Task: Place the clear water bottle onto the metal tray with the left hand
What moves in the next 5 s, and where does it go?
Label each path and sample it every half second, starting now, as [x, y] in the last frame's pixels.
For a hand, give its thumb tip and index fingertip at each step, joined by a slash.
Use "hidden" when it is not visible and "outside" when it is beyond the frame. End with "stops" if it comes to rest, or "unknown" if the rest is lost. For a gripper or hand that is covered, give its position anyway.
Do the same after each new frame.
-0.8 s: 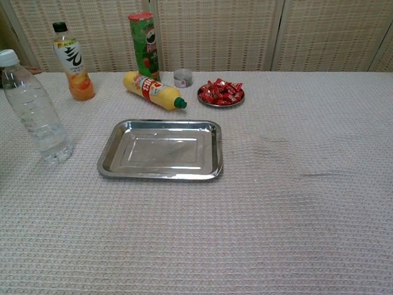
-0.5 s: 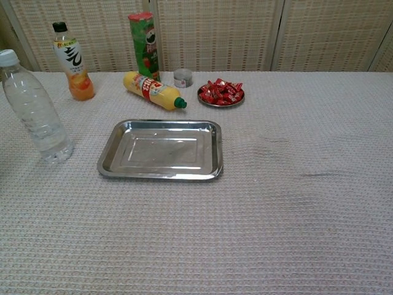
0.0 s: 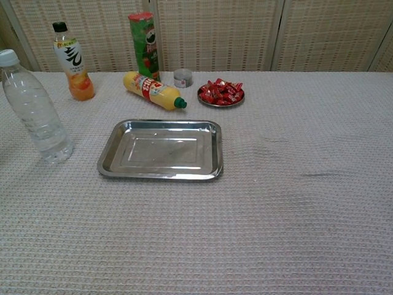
clear water bottle: [36, 111] [36, 111] [38, 111] [37, 111] [9, 94] [35, 98] [30, 66] [18, 63] [21, 80] [44, 71] [95, 82]
left robot hand: outside [12, 128]/[15, 87] [36, 128]/[37, 92] [45, 126]/[46, 97] [15, 106]/[16, 80] [43, 116]/[49, 90] [30, 75]/[38, 47] [17, 69]/[24, 42] [26, 95]/[33, 68] [51, 90]/[60, 61] [103, 101]/[110, 73]

